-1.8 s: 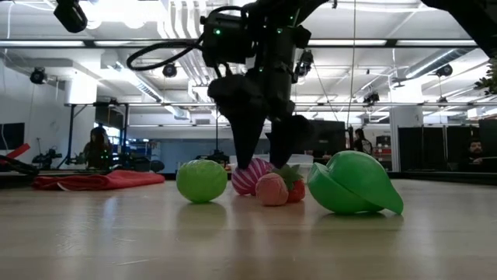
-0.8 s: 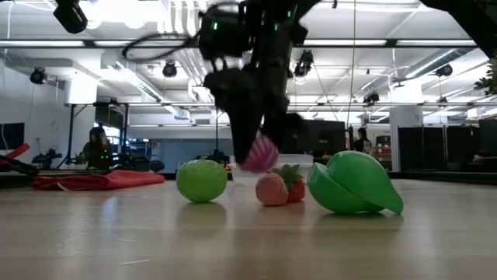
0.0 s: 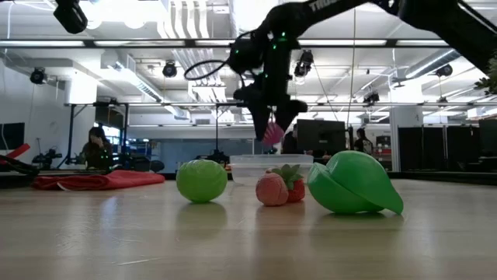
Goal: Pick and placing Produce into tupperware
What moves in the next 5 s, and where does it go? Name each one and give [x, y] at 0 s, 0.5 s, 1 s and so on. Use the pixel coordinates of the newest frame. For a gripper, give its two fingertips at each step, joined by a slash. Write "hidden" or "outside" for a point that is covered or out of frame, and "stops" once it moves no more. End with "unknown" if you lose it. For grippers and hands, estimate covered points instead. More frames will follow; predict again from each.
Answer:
purple striped toy onion: [271, 134] [268, 159] [257, 169] [256, 169] [256, 169] [256, 169] hidden [256, 169] stops
small pale pink toy produce: hidden hidden hidden hidden hidden hidden hidden [252, 131] [263, 137] [274, 148] [276, 158]
right gripper: [259, 141]/[280, 135] [256, 155]/[277, 154] [259, 115]/[276, 121] [270, 142]/[292, 149] [264, 161]/[296, 167] [255, 181]/[284, 180] [262, 191]/[281, 187] [248, 152]/[264, 149] [257, 141]/[268, 139] [267, 151]/[280, 150] [277, 142]/[292, 143]

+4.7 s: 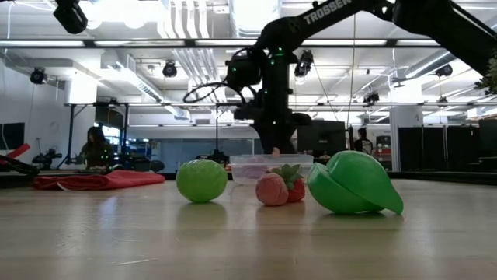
small pale pink toy produce: [276, 154] [275, 161] [275, 167] [275, 174] stops
green toy pear: [354, 184] [354, 184] [354, 184] [354, 184] [354, 184] [354, 184] [354, 184] [358, 185] [361, 186] [358, 182] [327, 126]
right gripper: [269, 156]/[283, 154] [283, 133]/[298, 136] [297, 110]/[314, 118] [311, 88]/[329, 100] [377, 119]/[384, 120] [401, 154]/[383, 144] [349, 145]/[337, 138] [339, 166]/[332, 155] [351, 191]/[342, 172] [353, 200]/[344, 177] [314, 137]/[328, 125]

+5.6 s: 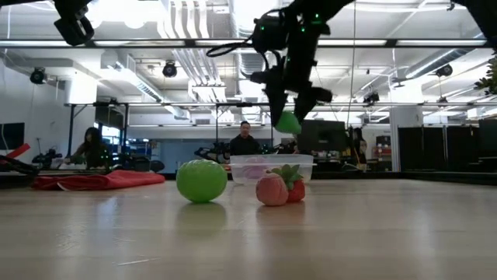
small pale pink toy produce: [275, 174] [275, 174] [252, 177] stops
green toy pear: [287, 123] [277, 155] [273, 168] stops
red toy strawberry: [290, 185] [290, 185] [290, 185] [290, 185] [290, 185] [291, 186] [291, 183] [287, 170] [284, 157] [281, 150] [280, 163]
right gripper: [275, 126]/[298, 124] [267, 145]/[289, 150] [280, 105]/[303, 112] [305, 152]/[335, 157] [307, 165]/[313, 164] [306, 171]/[285, 162] [309, 175]/[285, 166] [297, 165]/[287, 159] [286, 154]/[288, 151] [276, 146]/[289, 146] [272, 146]/[287, 146]

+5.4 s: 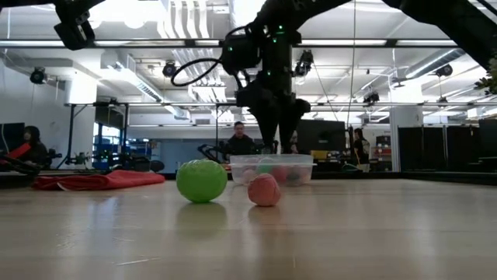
round pink toy fruit: [264, 190] [264, 190] [264, 190] [264, 190] [264, 190] [264, 190] [265, 190] [261, 190] [256, 190] [259, 186] [259, 149]
right gripper: [269, 147]/[285, 147] [274, 150]/[291, 152] [279, 152]/[298, 157] [275, 170]/[294, 176] [266, 187]/[284, 193] [257, 189]/[277, 191] [254, 194]/[276, 193] [257, 179]/[275, 181] [250, 177]/[270, 178] [243, 198]/[269, 191] [250, 160]/[267, 153]

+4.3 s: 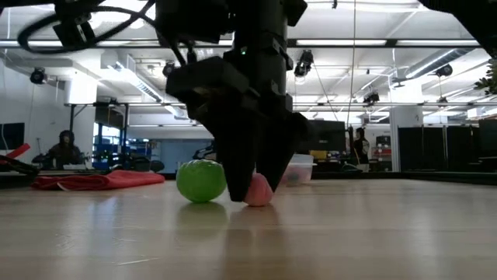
round pink toy fruit: [257, 190] [262, 180] [254, 103] [257, 135] [260, 176] stops
round lime-green toy produce: [202, 181] [202, 181] [202, 181] [202, 181] [202, 181] [202, 181] [203, 181] [205, 181] [206, 180] [249, 117] [294, 139]
right gripper: [237, 201]/[267, 195] [252, 194]/[271, 184] [248, 110]/[260, 105] [250, 140]/[263, 136] [248, 147]/[266, 148] [237, 107]/[250, 117] [224, 136]/[241, 139] [211, 164]/[232, 160] [199, 193]/[224, 182] [242, 125]/[259, 119] [288, 143]/[303, 137]

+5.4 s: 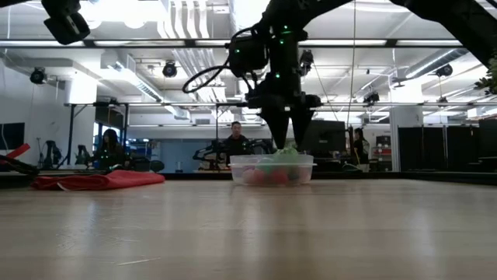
right gripper: [280, 149]/[299, 145] outside outside outside [373, 11]/[411, 0] [378, 32]/[405, 0] [378, 71]/[398, 34] [378, 85]/[395, 48] stops
left gripper: outside outside outside outside [102, 0]/[84, 0] [110, 47]/[92, 25] [115, 63]/[100, 35] stops

